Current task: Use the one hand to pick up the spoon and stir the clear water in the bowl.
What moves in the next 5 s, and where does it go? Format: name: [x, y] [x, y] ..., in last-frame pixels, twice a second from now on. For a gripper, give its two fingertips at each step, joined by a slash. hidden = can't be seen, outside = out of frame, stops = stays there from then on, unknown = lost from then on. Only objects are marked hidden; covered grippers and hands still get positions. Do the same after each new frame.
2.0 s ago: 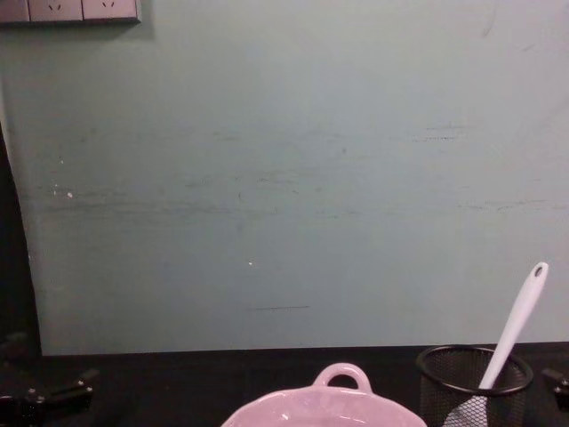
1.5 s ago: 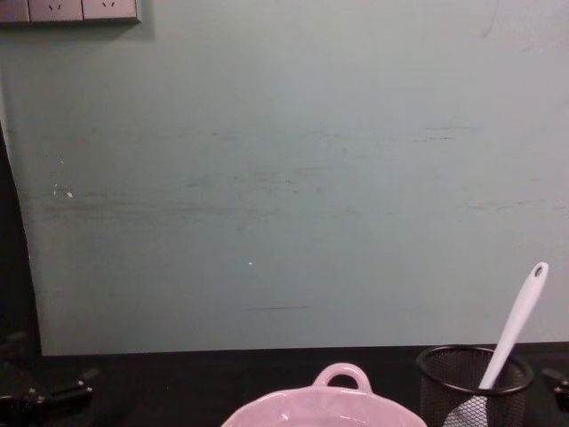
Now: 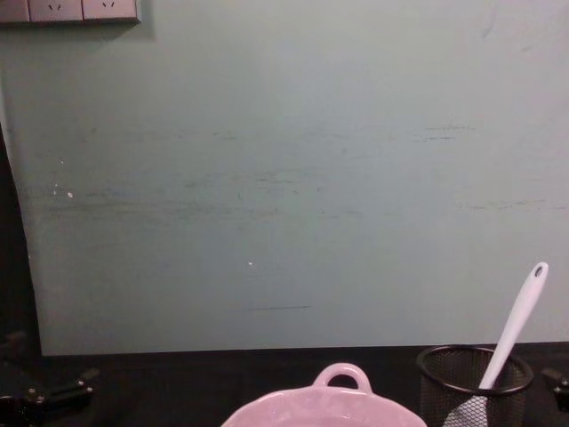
white spatula spoon: [499, 359] [499, 359] [499, 359] [499, 359] [499, 359] [499, 359] [499, 359] [496, 351] [490, 338] [486, 315] [472, 267]
robot's right gripper: [552, 379]/outside outside [535, 302]/outside [525, 266]/outside [510, 259]/[551, 297] [500, 256]/[546, 293] [508, 261]/[538, 284] [534, 270]/[544, 277] [515, 227]/[520, 230] [470, 191]/[474, 192] [446, 139]/[450, 139]

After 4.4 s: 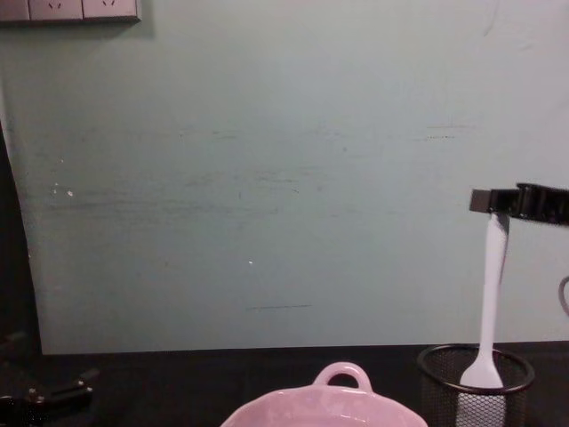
white spatula spoon: [488, 324] [479, 278] [445, 224] [383, 248] [342, 269] [336, 287] [329, 305] [315, 320] [297, 332] [305, 345] [316, 358]
robot's right gripper: [476, 199]/[481, 200] [448, 152]/[452, 152] [415, 87]/[419, 87] [335, 100]/[339, 101] [312, 134]/[317, 134] [314, 132]/[318, 132] [316, 158]/[320, 158] [262, 205]/[266, 204] [238, 222]/[242, 221] [281, 215]/[285, 214] [290, 226]/[294, 225]

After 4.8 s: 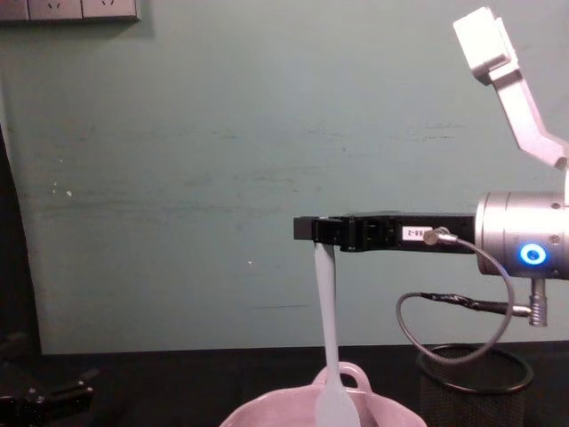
white spatula spoon: [333, 352] [292, 367] [270, 355] [281, 357] [291, 359] [301, 360] [313, 353] [325, 346] [327, 340] [314, 336] [300, 332]
robot's right gripper: [300, 227]/[304, 226] [262, 230]/[267, 229] [239, 228]/[243, 227] [288, 217]/[292, 216] [311, 225]/[315, 224] [272, 226]/[276, 225] [239, 226]/[243, 225] [283, 214]/[287, 213] [300, 224]/[305, 223] [258, 225]/[262, 225] [259, 218]/[263, 217]

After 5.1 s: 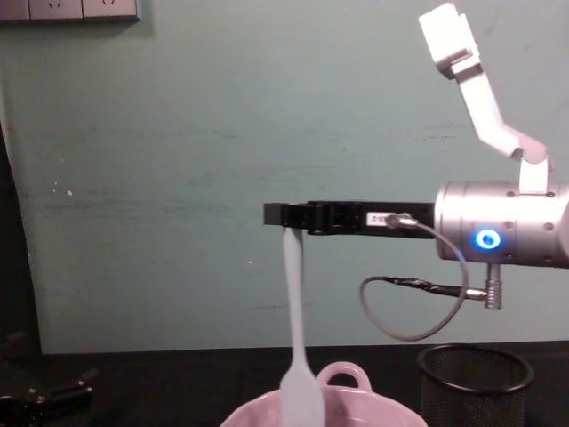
white spatula spoon: [298, 331] [295, 348] [293, 365] [279, 360] [300, 344] [332, 345] [313, 342] [293, 340] [320, 334] [339, 351] [298, 366]
robot's right gripper: [269, 213]/[273, 213] [313, 217]/[317, 217] [285, 235]/[289, 234] [245, 231]/[250, 231] [272, 218]/[276, 218] [313, 224]/[317, 223] [286, 234]/[290, 233] [254, 223]/[258, 222] [295, 210]/[299, 210] [320, 220]/[324, 220] [269, 236]/[274, 235]

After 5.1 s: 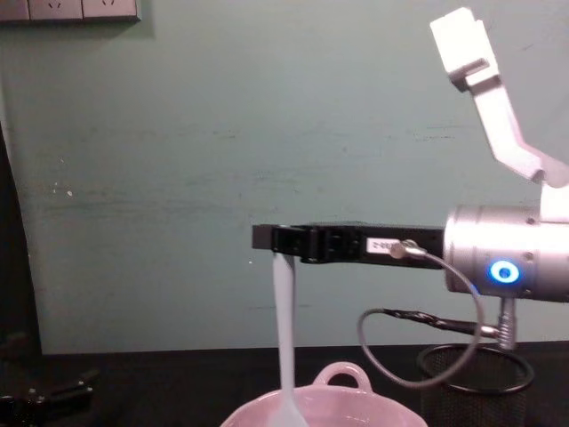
white spatula spoon: [287, 369] [299, 349] [321, 329] [331, 297] [369, 280] [426, 273] [483, 265] [483, 320] [488, 336] [479, 346] [478, 354]
robot's right gripper: [259, 236]/[264, 235] [257, 225]/[261, 224] [300, 219]/[304, 219] [299, 195]/[303, 195] [371, 92]/[375, 93] [445, 79]/[449, 79] [471, 135]/[476, 135] [478, 195]/[481, 196] [484, 216]/[488, 217] [481, 231]/[485, 233] [487, 245]/[490, 247]

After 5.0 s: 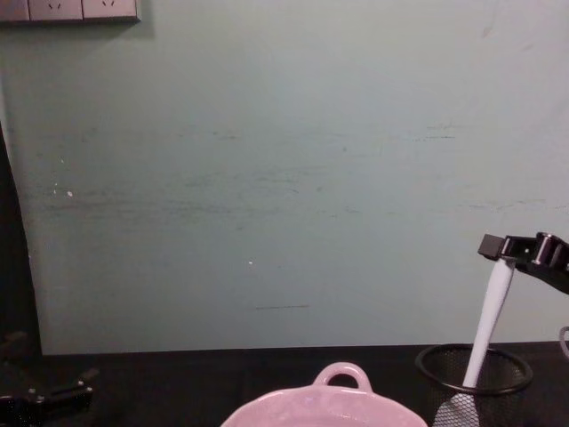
white spatula spoon: [478, 354] [489, 355] stops
robot's right gripper: [487, 245]/[490, 247] [494, 249]/[508, 259] [491, 256]/[522, 280] [517, 268]/[559, 299] outside outside [526, 344]/outside [516, 366]/outside stops

